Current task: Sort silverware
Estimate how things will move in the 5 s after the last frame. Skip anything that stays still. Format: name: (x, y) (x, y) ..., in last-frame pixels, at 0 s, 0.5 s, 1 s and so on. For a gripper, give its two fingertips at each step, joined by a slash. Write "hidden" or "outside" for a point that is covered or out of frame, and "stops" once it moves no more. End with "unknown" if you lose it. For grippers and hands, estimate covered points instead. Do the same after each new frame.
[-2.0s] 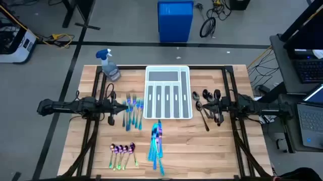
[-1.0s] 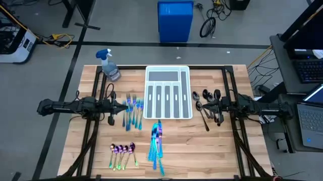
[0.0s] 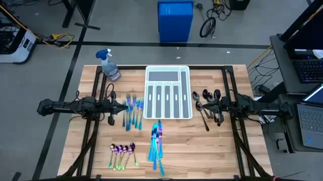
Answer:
robot's left gripper: (128, 108)/(128, 108) (128, 108)/(128, 108) (128, 108)/(128, 108) (128, 108)/(128, 108) (128, 108)/(128, 108) (128, 108)/(128, 108) (128, 108)/(128, 108) (128, 108)/(128, 108) (128, 107)/(128, 107) (118, 100)/(118, 100) (111, 98)/(111, 98)

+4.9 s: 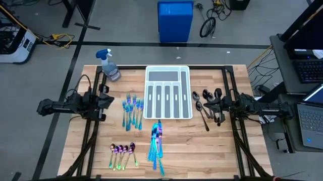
robot's left gripper: (114, 99)/(114, 99) (91, 79)/(91, 79) (119, 77)/(119, 77) (138, 89)/(138, 89) (136, 83)/(136, 83) (134, 82)/(134, 82) (131, 86)/(131, 86) (122, 92)/(123, 92) (120, 106)/(125, 106) (123, 111)/(128, 111) (120, 113)/(125, 113)
robot's right gripper: (203, 104)/(203, 104) (203, 103)/(203, 103) (204, 102)/(204, 102) (245, 76)/(245, 76) (240, 50)/(240, 50) (210, 80)/(210, 80) (201, 85)/(201, 85) (202, 91)/(202, 91) (192, 88)/(192, 88) (196, 84)/(196, 84) (206, 79)/(206, 79)

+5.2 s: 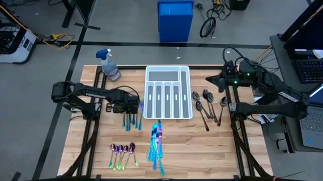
small iridescent fork: (124, 114) (123, 114) (124, 110) (127, 104) (144, 101) (148, 101) (146, 100) (140, 99) (146, 100) (148, 101) (149, 101)
robot's left gripper: (121, 112)/(126, 112) (121, 112)/(125, 112) (120, 110)/(121, 110) (128, 107)/(128, 107) (148, 94)/(148, 94) (153, 102)/(153, 102) (149, 97)/(153, 96) (135, 103)/(139, 104) (151, 98)/(155, 97) (152, 103)/(155, 103) (153, 103)/(156, 103)
robot's right gripper: (205, 79)/(205, 79) (201, 78)/(201, 78) (200, 79)/(200, 79) stops

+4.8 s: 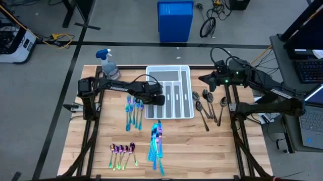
robot's left gripper: (152, 103)/(155, 103) (151, 103)/(152, 103) (150, 102)/(151, 102) (151, 104)/(153, 104) (152, 102)/(152, 102) (149, 100)/(149, 100) (150, 97)/(150, 97) (147, 97)/(151, 98) (126, 104)/(130, 105) (124, 114)/(128, 114) (126, 116)/(132, 116)

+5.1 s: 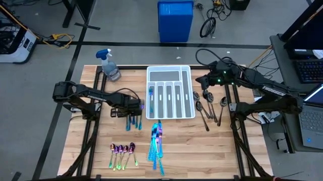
large iridescent fork: (129, 110) (129, 109) (132, 106) (135, 104) (141, 102) (148, 99) (152, 98) stops
small iridescent fork: (127, 117) (127, 116) (130, 113) (134, 110) (140, 107) (147, 104) (150, 102) stops
small iridescent fork: (130, 117) (128, 117) (131, 114) (135, 112) (141, 109) (148, 106) (152, 104) stops
robot's left gripper: (126, 116)/(132, 116) (126, 113)/(129, 113) (127, 111)/(127, 111) (134, 109)/(135, 109) (144, 99)/(144, 99) (150, 101)/(150, 101) (152, 99)/(152, 99) (151, 98)/(154, 97) (149, 80)/(152, 79) (149, 77)/(152, 76) (152, 82)/(155, 81)

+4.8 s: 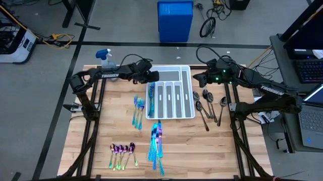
robot's left gripper: (151, 81)/(154, 81) (153, 78)/(155, 78) (155, 78)/(155, 78) (156, 79)/(156, 79) (154, 82)/(154, 82) (154, 85)/(154, 85) (153, 88)/(153, 88) (139, 97)/(140, 97) (136, 108)/(143, 109) (137, 112)/(144, 113) (139, 111)/(144, 112)

